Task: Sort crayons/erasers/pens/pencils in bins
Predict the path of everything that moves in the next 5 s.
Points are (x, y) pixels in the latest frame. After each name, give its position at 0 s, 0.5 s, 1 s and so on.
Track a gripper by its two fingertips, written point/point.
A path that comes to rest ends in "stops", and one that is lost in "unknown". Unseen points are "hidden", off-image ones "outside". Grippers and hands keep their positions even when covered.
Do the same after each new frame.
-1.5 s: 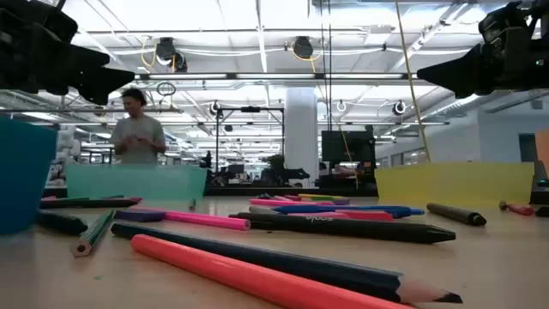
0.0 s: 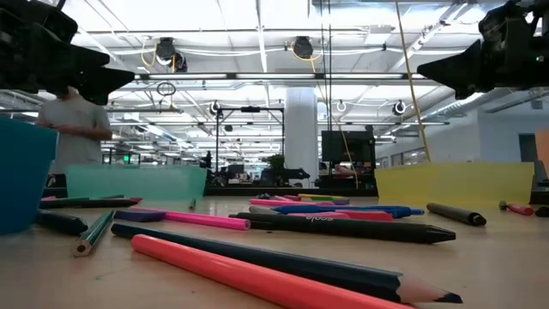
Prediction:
yellow crayon: (317, 197) (317, 197) (317, 197) (317, 197) (317, 197) (317, 197) (321, 193) (325, 190) (327, 180) (364, 125) (434, 145)
robot's right gripper: (416, 85)/(416, 85) (395, 72)/(395, 72) (303, 77)/(305, 78) (283, 133)/(298, 137) (307, 175)/(321, 175) (322, 199)/(337, 198) (330, 202)/(337, 201) (335, 203)/(336, 203) (328, 181)/(330, 181) (368, 126)/(369, 126) (434, 151)/(436, 150)

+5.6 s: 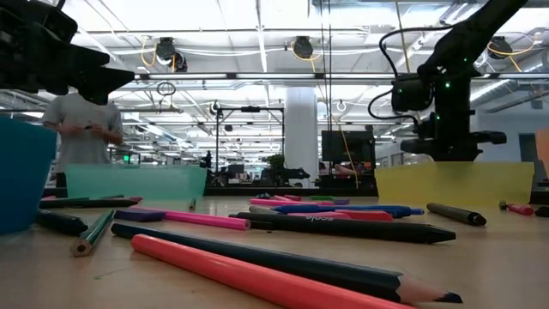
thin pink pencil: (284, 199) (284, 199) (284, 199) (284, 199) (285, 199) (287, 199) (289, 199) (300, 168) (357, 118) (417, 112) hidden
robot's right gripper: (448, 187)/(455, 186) (393, 146)/(405, 147) (312, 127)/(324, 130) (251, 154)/(266, 157) (272, 182)/(286, 182) (284, 207)/(296, 207) (292, 209)/(294, 209) (295, 180)/(296, 180) (364, 103)/(366, 103) (438, 153)/(439, 152) (448, 191)/(452, 190)

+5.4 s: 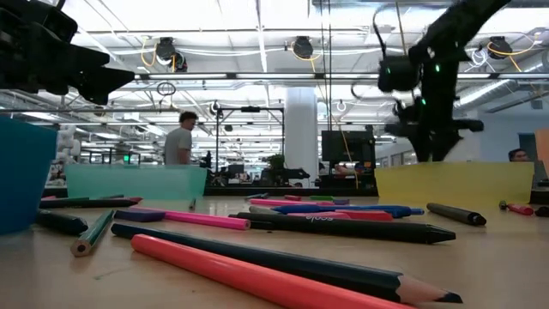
pink pencil: (293, 203) (293, 203) (293, 203) (293, 203) (293, 203) (298, 203) (299, 202) (301, 202) (307, 190) (332, 156) (399, 127)
robot's right gripper: (421, 170)/(431, 169) (340, 92)/(349, 95) (242, 66)/(254, 74) (233, 152)/(252, 152) (242, 192)/(258, 191) (244, 190)/(261, 189) (275, 189)/(286, 190) (306, 214)/(309, 213) (312, 214)/(312, 214) (320, 144)/(320, 143) (409, 132)/(410, 132)

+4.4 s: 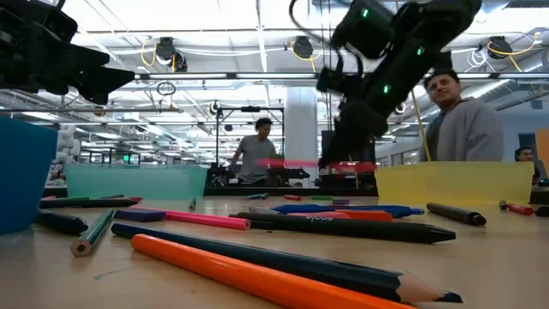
pink pencil: (317, 165) (390, 119) (434, 160) hidden hidden hidden hidden hidden hidden hidden hidden
pink pencil: (188, 217) (188, 217) (188, 217) (188, 217) (188, 217) (188, 217) (188, 217) (189, 217) (201, 169) (220, 88) (269, 3)
robot's right gripper: (316, 164)/(316, 163) (388, 124)/(390, 123) (435, 164)/(437, 163) (428, 176)/(437, 175) (362, 113)/(368, 114) (250, 40)/(257, 50) (161, 134)/(183, 137) (176, 223)/(190, 217) (214, 254)/(215, 253) (198, 156)/(200, 156) (269, 5)/(270, 5)

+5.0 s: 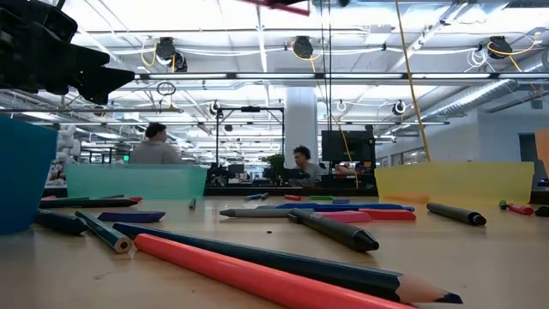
pink pencil: (269, 3) (372, 55) (435, 128) (454, 154) hidden hidden hidden hidden hidden hidden hidden
robot's right gripper: (269, 5)/(270, 5) (376, 58)/(377, 58) (435, 131)/(437, 131) (466, 159)/(467, 158) (444, 179)/(446, 179) (437, 181)/(448, 180) (371, 110)/(380, 112) (286, 88)/(295, 94) (197, 106)/(213, 114) (180, 169)/(202, 169) (189, 212)/(204, 210)

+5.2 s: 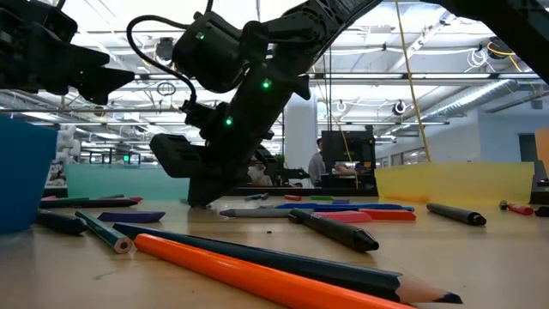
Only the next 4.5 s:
dark green pencil: (195, 203) (208, 186) (297, 99) (436, 142) hidden hidden hidden hidden hidden hidden
green hexagonal pencil: (104, 232) (104, 232) (104, 232) (104, 232) (104, 232) (104, 232) (104, 232) (104, 232) (102, 232) (73, 236)
orange pencil: (270, 280) (270, 280) (270, 280) (270, 280) (270, 280) (270, 280) (270, 280) (270, 280) (268, 280) (242, 284)
robot's right gripper: (199, 217)/(207, 215) (209, 201)/(210, 200) (313, 98)/(314, 98) (436, 146)/(437, 146) (439, 180)/(445, 179) (374, 118)/(380, 120) (301, 89)/(297, 94) (166, 36)/(169, 66) (227, 215)/(235, 206) (276, 299)/(269, 271)

